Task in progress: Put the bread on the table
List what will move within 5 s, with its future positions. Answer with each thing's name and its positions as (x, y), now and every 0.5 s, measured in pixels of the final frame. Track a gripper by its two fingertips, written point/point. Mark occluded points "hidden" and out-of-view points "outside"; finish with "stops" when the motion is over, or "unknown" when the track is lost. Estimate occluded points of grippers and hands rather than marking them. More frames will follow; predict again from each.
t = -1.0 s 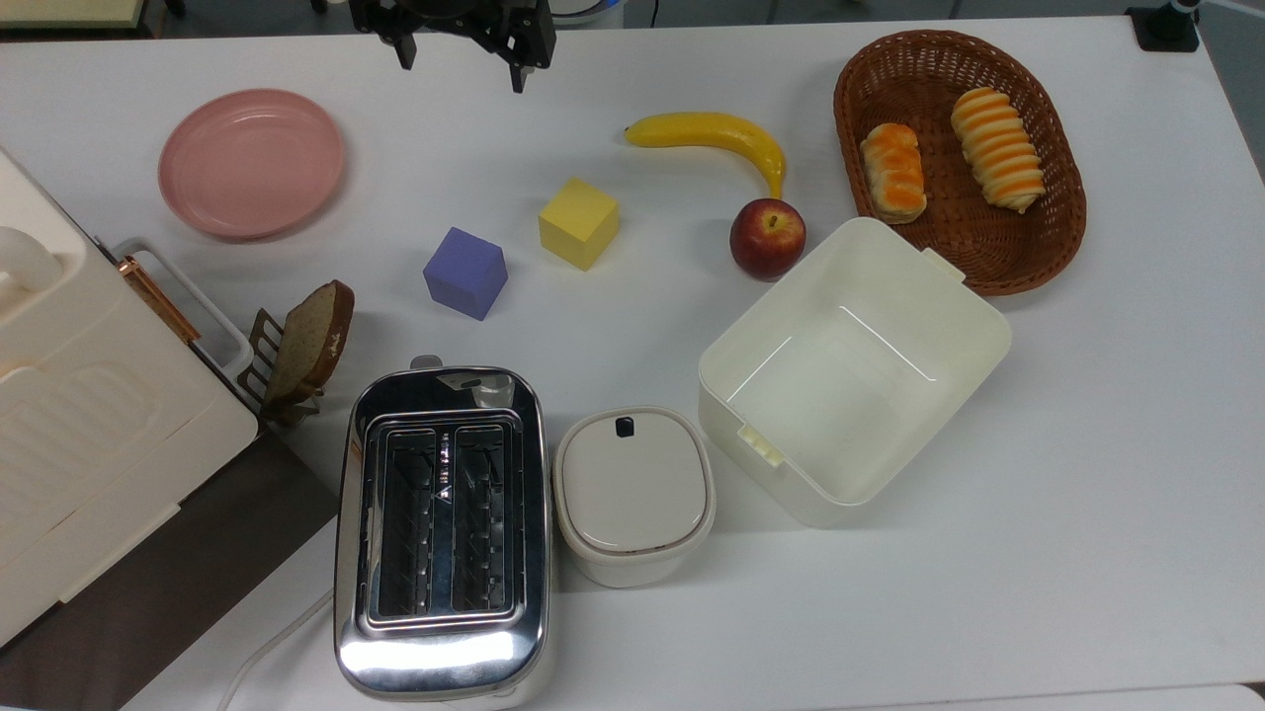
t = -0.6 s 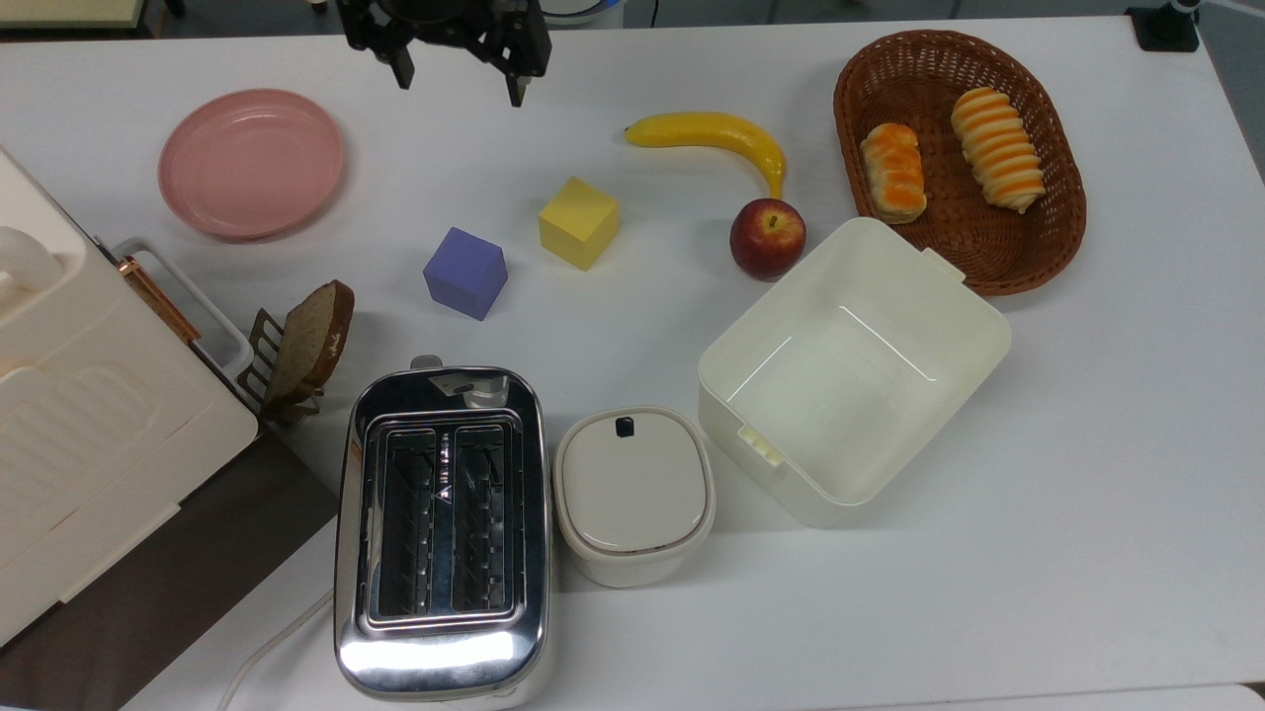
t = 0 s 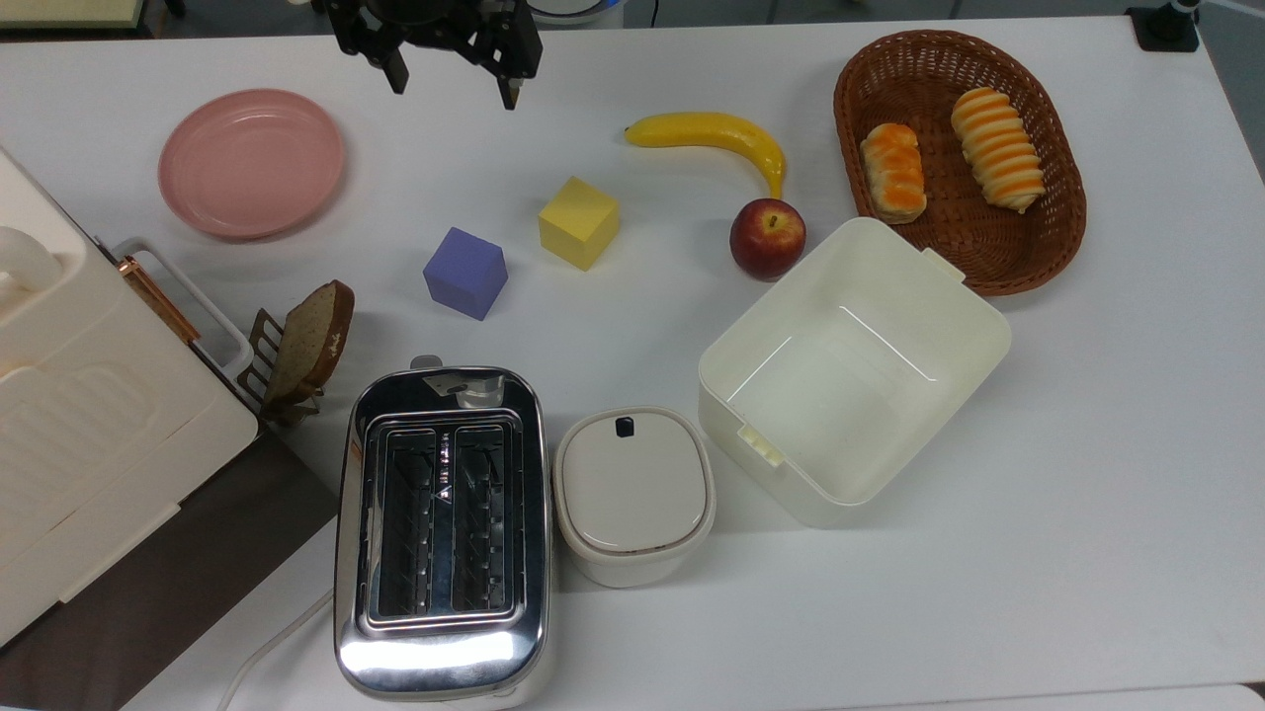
small golden bread roll: (893, 172) (893, 172) (893, 172) (893, 172) (893, 172) (889, 173) (892, 163) (773, 146) (649, 227) (698, 313) (698, 322)
gripper: (409, 84)/(508, 99) (515, 119)/(615, 122) (740, 100)/(835, 91) (877, 93)/(958, 83) (880, 145)/(947, 147) (870, 164)/(915, 167) (898, 169)/(908, 170) (789, 103)/(800, 103) (579, 162)/(646, 168) (441, 127)/(539, 140) (371, 79)/(472, 97)

